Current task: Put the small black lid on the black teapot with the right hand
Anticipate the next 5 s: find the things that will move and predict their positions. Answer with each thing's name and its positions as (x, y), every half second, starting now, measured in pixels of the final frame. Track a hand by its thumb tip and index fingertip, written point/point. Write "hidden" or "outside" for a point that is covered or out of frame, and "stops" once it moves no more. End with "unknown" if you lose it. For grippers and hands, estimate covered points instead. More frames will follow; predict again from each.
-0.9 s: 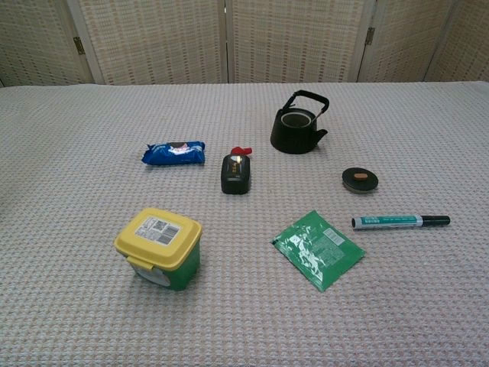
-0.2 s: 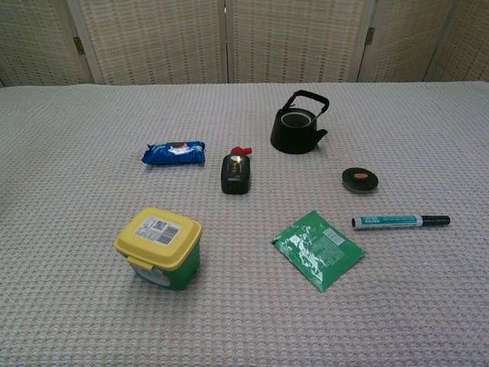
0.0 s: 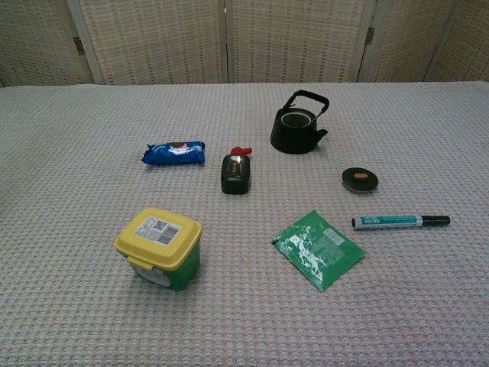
small black teapot lid: (360, 180) (360, 180) (360, 180) (360, 180) (360, 180) (360, 180) (359, 174) (331, 128) (311, 111) (296, 112) (296, 117)
right robot hand: outside (481, 148)/(453, 106) (391, 177)/(371, 143) (375, 189)/(358, 158) (367, 193)/(354, 166) (363, 196)/(351, 172) (360, 189)/(350, 167) (331, 143)/(323, 121) (311, 125)/(305, 104) (296, 124)/(292, 104) (293, 125)/(286, 103)

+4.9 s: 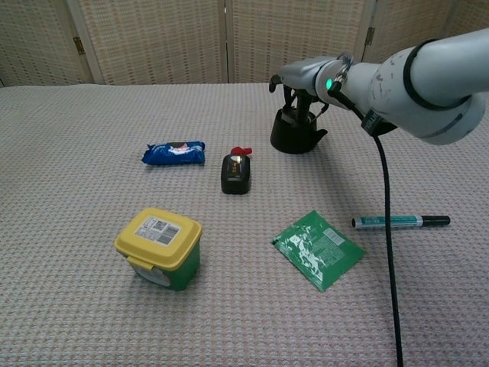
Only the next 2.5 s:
right robot hand: (294, 125)/(288, 106) (289, 122)/(276, 93) (294, 136)/(282, 109) (305, 135)/(294, 109) (377, 116)/(372, 82) (466, 109)/(469, 65)

